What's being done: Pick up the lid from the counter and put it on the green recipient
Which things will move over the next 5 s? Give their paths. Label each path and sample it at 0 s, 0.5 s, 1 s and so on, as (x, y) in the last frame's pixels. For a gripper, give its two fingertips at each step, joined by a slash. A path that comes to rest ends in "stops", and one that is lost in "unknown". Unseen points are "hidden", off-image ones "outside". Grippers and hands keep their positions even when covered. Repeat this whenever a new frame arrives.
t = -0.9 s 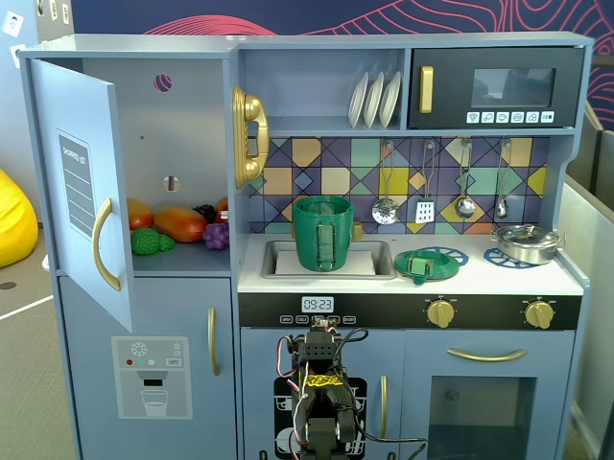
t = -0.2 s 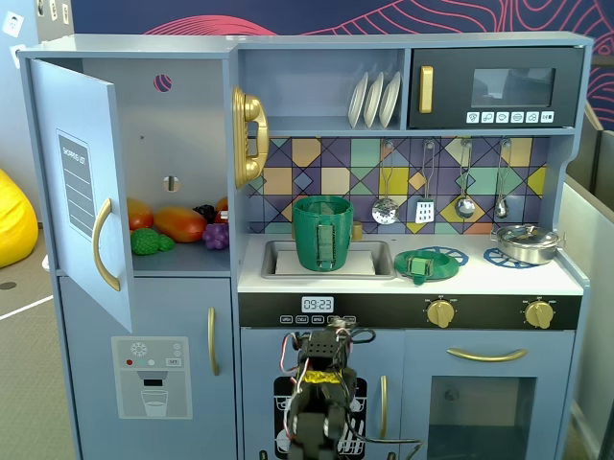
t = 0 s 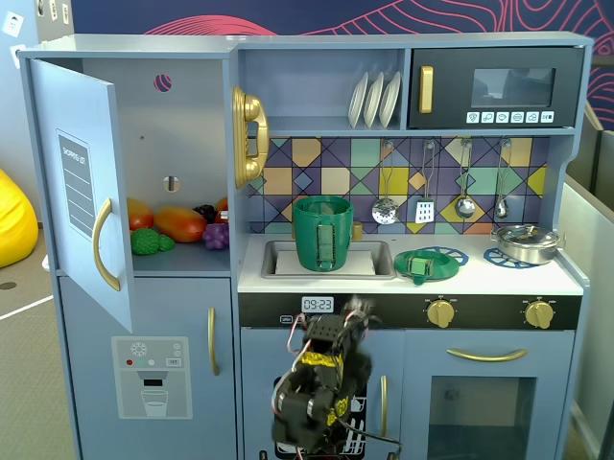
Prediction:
green round lid: (426, 265) (426, 265) (426, 265) (426, 265) (426, 265) (425, 265) (425, 248) (402, 225) (364, 205) (325, 186) (324, 191)
black robot gripper: (353, 326)/(364, 329) (386, 287)/(413, 298) (405, 271)/(431, 282) (411, 266)/(436, 274) (415, 261)/(439, 269) (417, 261)/(435, 266) (417, 247)/(431, 251) (395, 226)/(410, 230) (358, 208)/(374, 210) (321, 189)/(338, 190) (320, 192)/(337, 193)

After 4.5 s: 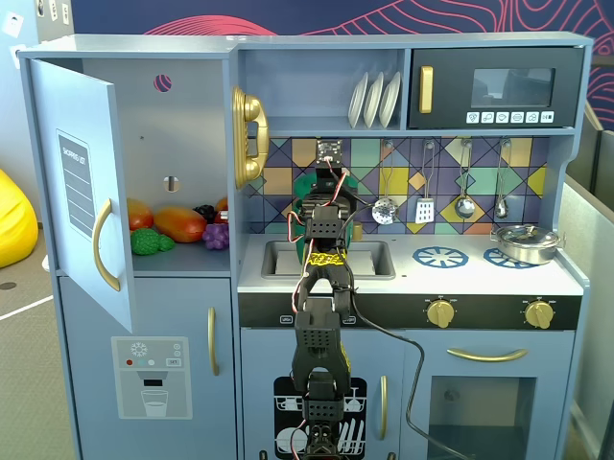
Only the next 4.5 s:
green round lid: (325, 186) (324, 191) (322, 197) (322, 201) stops
black robot gripper: (321, 189)/(338, 190) (320, 192)/(337, 193) (319, 196)/(335, 197) (319, 199)/(336, 200) (319, 201)/(338, 202) (319, 200)/(345, 201) (318, 203)/(348, 206) (321, 259)/(346, 263) (328, 320)/(341, 323) (329, 347)/(336, 348)

